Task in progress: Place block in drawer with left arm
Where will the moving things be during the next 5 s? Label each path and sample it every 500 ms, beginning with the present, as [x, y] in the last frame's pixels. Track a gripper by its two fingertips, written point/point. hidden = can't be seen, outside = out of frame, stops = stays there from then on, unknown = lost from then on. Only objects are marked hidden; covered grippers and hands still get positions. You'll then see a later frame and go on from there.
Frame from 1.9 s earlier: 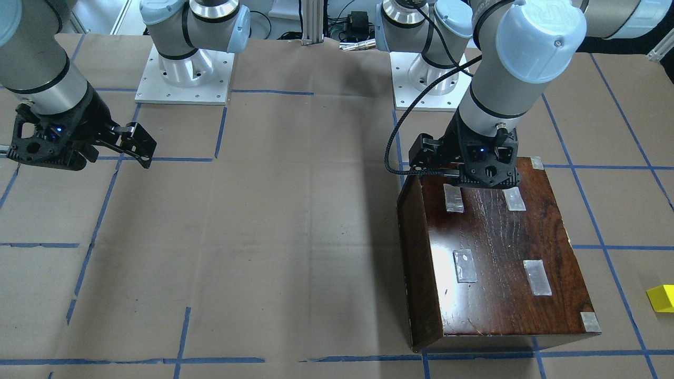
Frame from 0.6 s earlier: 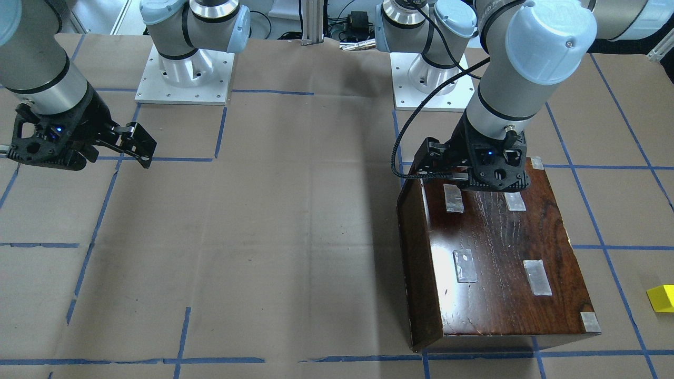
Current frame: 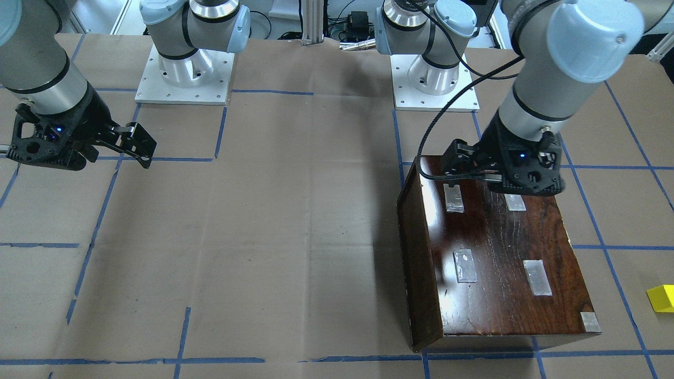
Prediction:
robot's left gripper: [536, 193]/[486, 189] [604, 201]/[557, 199] [645, 225]/[601, 224] [635, 234]/[597, 233] [613, 244]/[583, 242] [601, 245]/[575, 243] [588, 243]/[563, 241] [586, 243]/[561, 240] [583, 244]/[559, 242] [584, 247]/[559, 245] [599, 248]/[570, 246]

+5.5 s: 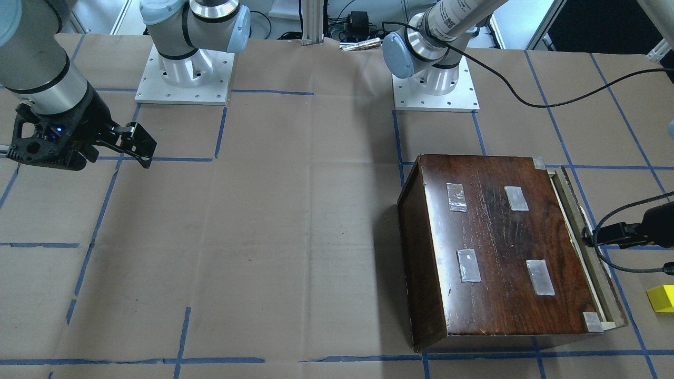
light wooden drawer: [532, 249] [547, 249] [556, 250] [565, 250] [572, 251] stops
robot's left gripper: [616, 244]/[584, 244] [635, 240]/[601, 241] [646, 238]/[612, 239] [656, 238]/[621, 239] [664, 235]/[629, 237] [670, 235]/[635, 236] outside/[656, 245] outside/[663, 276] outside/[661, 297] outside/[651, 299] outside/[650, 300]

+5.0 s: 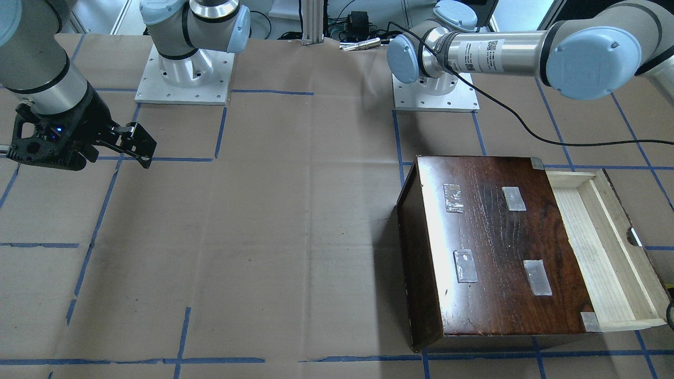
yellow block: [662, 298] [666, 277] [671, 248] [644, 233] [593, 233] [590, 239] [586, 244] stops
robot's left gripper: outside/[650, 300] outside outside [632, 228]/[609, 227] [592, 237]/[572, 236] [588, 246]/[567, 244] [586, 249]/[566, 248] [592, 249]/[563, 247] [618, 240]/[580, 238] [621, 200]/[578, 202] [543, 177]/[494, 179]

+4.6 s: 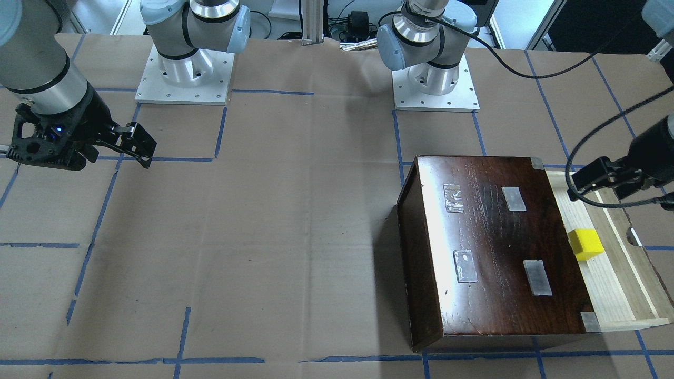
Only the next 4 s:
robot's left gripper: [615, 196]/[570, 198] [532, 176]/[483, 177] [479, 169]/[431, 167] [475, 165]/[426, 162] [473, 165]/[426, 163] [471, 168]/[424, 166] [473, 164]/[425, 162] [469, 154]/[422, 152] [469, 150]/[423, 148]

